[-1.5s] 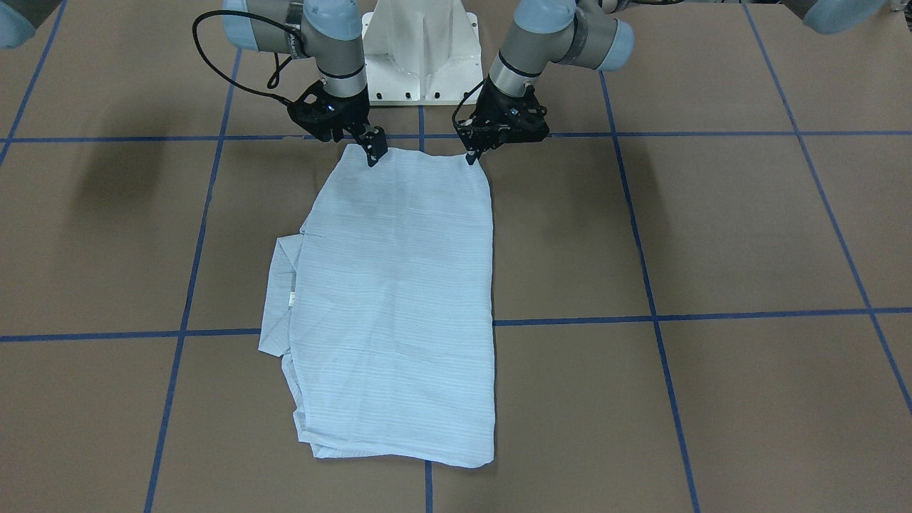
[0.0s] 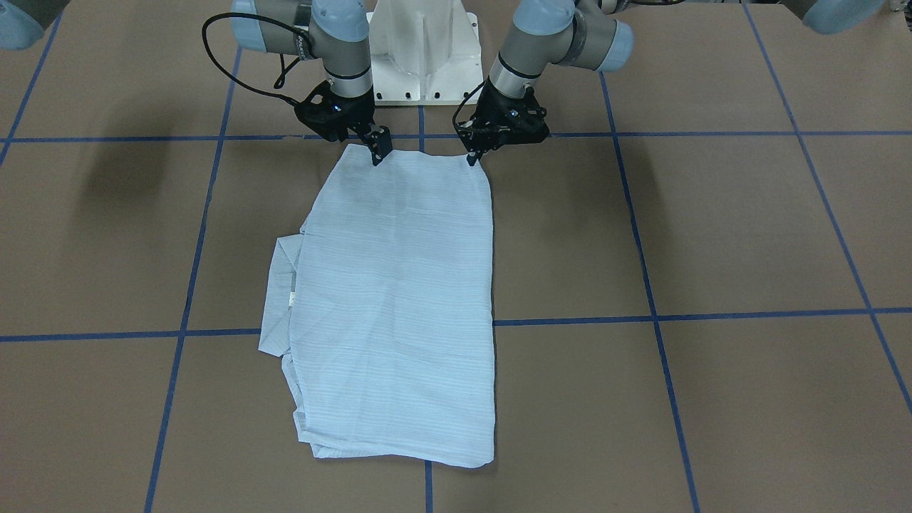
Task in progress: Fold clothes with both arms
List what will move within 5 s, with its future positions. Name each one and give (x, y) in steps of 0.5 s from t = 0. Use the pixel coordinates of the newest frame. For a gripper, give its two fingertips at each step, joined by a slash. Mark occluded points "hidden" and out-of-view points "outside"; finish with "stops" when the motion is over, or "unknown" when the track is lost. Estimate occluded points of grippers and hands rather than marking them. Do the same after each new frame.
light blue shirt: (395, 309) (395, 309) (395, 309) (395, 308) (395, 306) (395, 296) (397, 279) (403, 249) (410, 219) (412, 222) (412, 241)
robot's left gripper: (471, 165)/(471, 165) (471, 165)/(471, 165) (472, 166)/(471, 166) (472, 166)/(472, 166) (469, 165)/(468, 165) (468, 156)/(468, 156) (459, 119)/(458, 119) (457, 74)/(457, 74) (462, 46)/(461, 46) (473, 77)/(473, 77) (481, 119)/(480, 119)
robot's right gripper: (376, 163)/(345, 142) (375, 162)/(349, 144) (374, 160)/(353, 145) (367, 154)/(362, 150) (366, 149)/(366, 148) (365, 139)/(365, 138) (366, 119)/(366, 119) (373, 87)/(373, 87) (375, 65)/(375, 65) (360, 109)/(360, 109) (342, 163)/(342, 163)

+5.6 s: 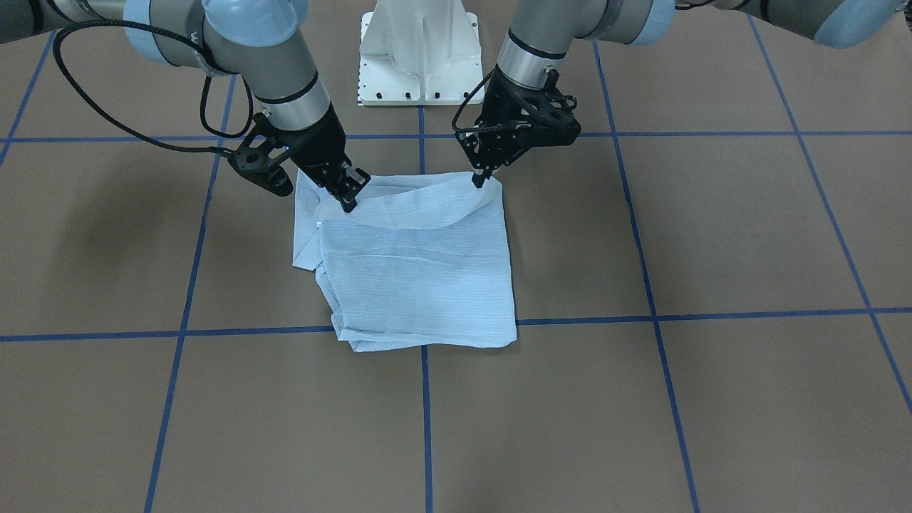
robot's left gripper: (478, 185)/(477, 185) (501, 233)/(501, 233) (496, 271)/(495, 271) (500, 290)/(499, 290) (501, 303)/(494, 304) (539, 313)/(500, 322) (629, 310)/(581, 313) (823, 292)/(756, 285) outside outside outside
robot's right gripper: (350, 208)/(350, 208) (345, 247)/(345, 247) (358, 280)/(358, 280) (372, 314)/(372, 314) (372, 331)/(371, 330) (390, 343)/(357, 327) (336, 354)/(282, 343) (154, 378)/(83, 382) outside outside outside

